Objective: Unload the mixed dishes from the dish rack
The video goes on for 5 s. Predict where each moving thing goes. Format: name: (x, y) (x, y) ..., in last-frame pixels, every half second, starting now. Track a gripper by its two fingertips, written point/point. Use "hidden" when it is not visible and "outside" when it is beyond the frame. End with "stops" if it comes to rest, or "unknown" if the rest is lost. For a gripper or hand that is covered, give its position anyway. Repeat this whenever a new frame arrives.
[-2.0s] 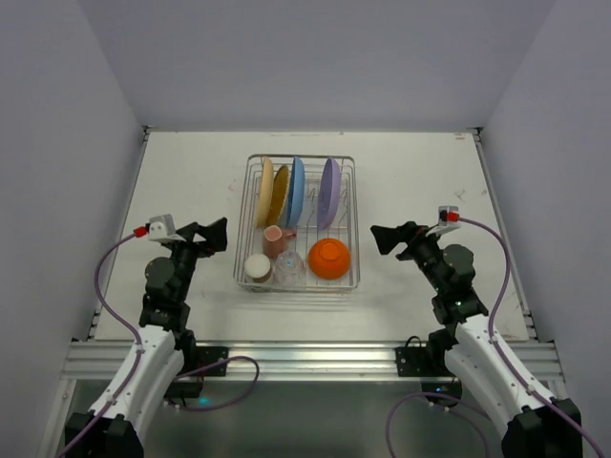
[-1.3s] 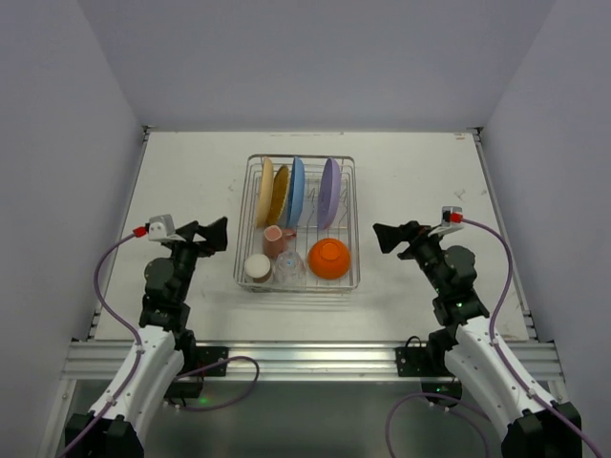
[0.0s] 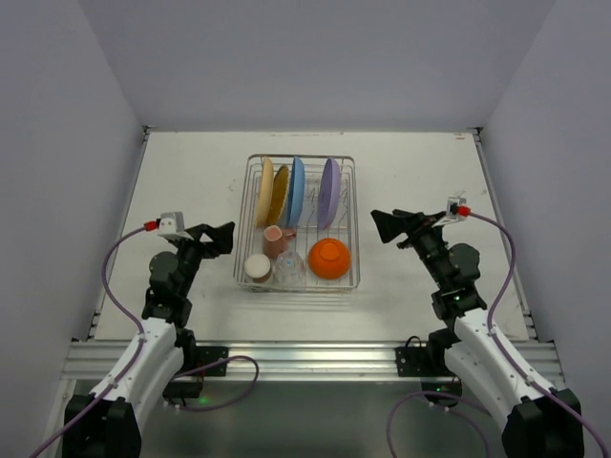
pale yellow plate: (264, 193) (264, 193) (264, 193) (264, 193) (264, 193) (264, 193) (264, 193) (264, 192) (262, 188) (253, 177) (225, 176)
robot's left gripper: (204, 224)/(232, 222) (217, 210)/(243, 213) (233, 189)/(257, 194) (251, 179)/(266, 183) (254, 182)/(266, 184) (259, 184)/(269, 185) (266, 185)/(268, 186) (265, 186)/(267, 186) (262, 182)/(264, 182) (254, 176)/(256, 177) (236, 168)/(236, 168)
robot's right gripper: (374, 210)/(394, 209) (360, 207)/(381, 209) (358, 211)/(378, 212) (355, 213)/(376, 214) (354, 214)/(375, 214) stops

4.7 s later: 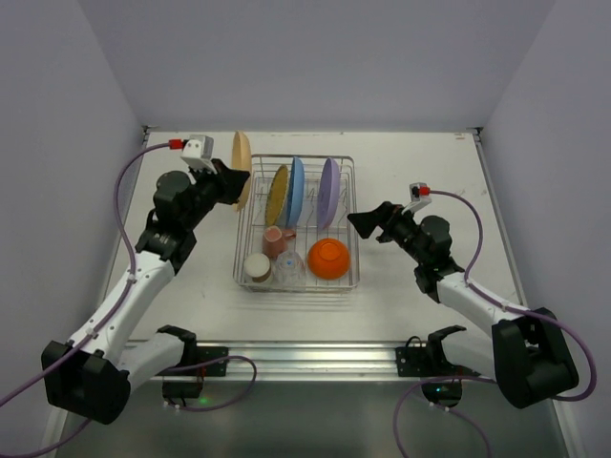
pale yellow plate: (242, 172) (208, 179) (184, 189) (178, 193) (180, 188) (183, 185) (184, 187) (186, 193) (189, 198) stops
robot's left gripper: (245, 172)/(247, 172) (227, 167)/(227, 167) (204, 178)/(204, 178) (207, 181)/(207, 181) (205, 171)/(205, 171) (212, 168)/(212, 168) (208, 166)/(208, 166) (211, 176)/(212, 175) (218, 189)/(220, 189) (220, 192)/(226, 190) (213, 181)/(220, 178)

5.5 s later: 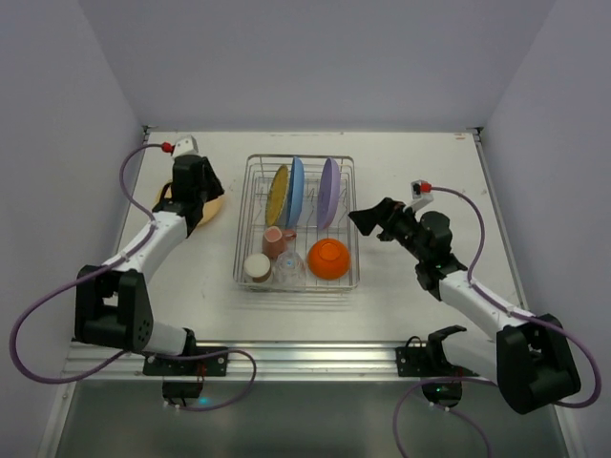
mustard patterned plate: (278, 196) (278, 196) (278, 196) (278, 196) (278, 196) (278, 196) (278, 195) (277, 195) (276, 195) (276, 191) (269, 179)
robot's left gripper: (209, 185)/(218, 182) (214, 191)/(232, 188) (219, 202)/(245, 201) (242, 199)/(269, 206) (258, 199)/(285, 211) (261, 202)/(287, 212) (265, 203)/(286, 211) (274, 206)/(288, 212) (279, 207)/(281, 208) (273, 206)/(275, 207) (269, 184)/(271, 184)
robot's right gripper: (351, 212)/(371, 214) (359, 213)/(382, 224) (362, 212)/(387, 221) (357, 219)/(384, 219) (354, 220)/(381, 219) stops

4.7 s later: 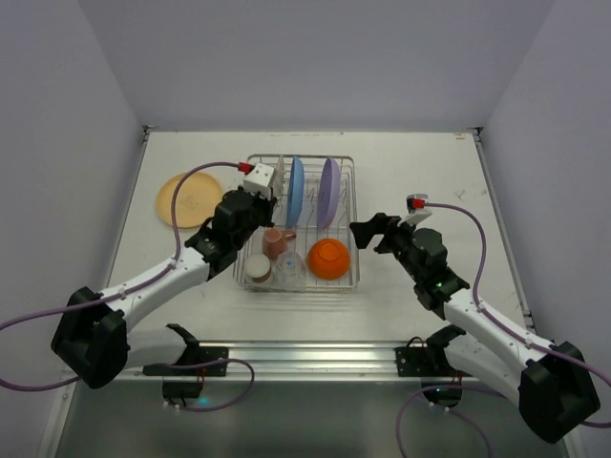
mustard patterned plate: (277, 186) (261, 172) (224, 164) (198, 166) (189, 169) (184, 178) (184, 185) (185, 192) (185, 198) stops
robot's left gripper: (272, 196)/(274, 197) (261, 180)/(263, 180) (235, 172)/(237, 172) (212, 169)/(214, 169) (204, 166)/(206, 166) (197, 175)/(199, 175) (195, 185)/(197, 185) (198, 186)/(205, 185) (206, 191)/(213, 190) (209, 191)/(217, 191) (198, 172)/(209, 170)

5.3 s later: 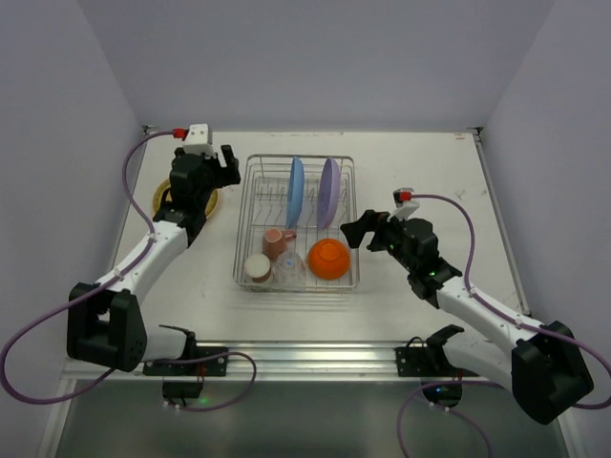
blue plate: (296, 193) (296, 193) (296, 193) (296, 193) (296, 193) (296, 193) (298, 186) (300, 177) (279, 161) (231, 159) (189, 169)
robot's left gripper: (208, 161)/(237, 160) (240, 166)/(267, 174) (269, 179)/(287, 189) (291, 192)/(301, 199) (298, 196)/(302, 199) (299, 197)/(301, 199) (300, 200)/(300, 200) (299, 191)/(299, 191) (292, 176)/(292, 176) (261, 166)/(261, 166) (222, 166)/(222, 166)

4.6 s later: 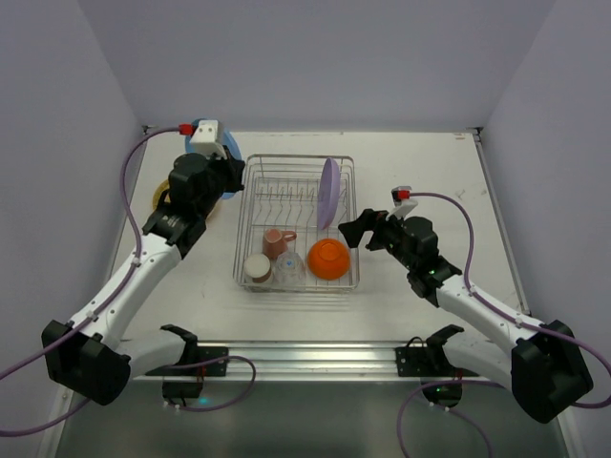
blue plate: (213, 159) (179, 173) (175, 185) (180, 185) (180, 186) (183, 191) stops
robot's left gripper: (243, 162)/(243, 162) (211, 168)/(211, 168) (210, 182)/(210, 182) (214, 178)/(214, 178) (208, 177)/(208, 177) (213, 184)/(216, 183) (212, 187)/(221, 185) (208, 177)/(221, 172) (213, 170)/(233, 164) (242, 179)/(268, 174) (277, 201)/(298, 210)

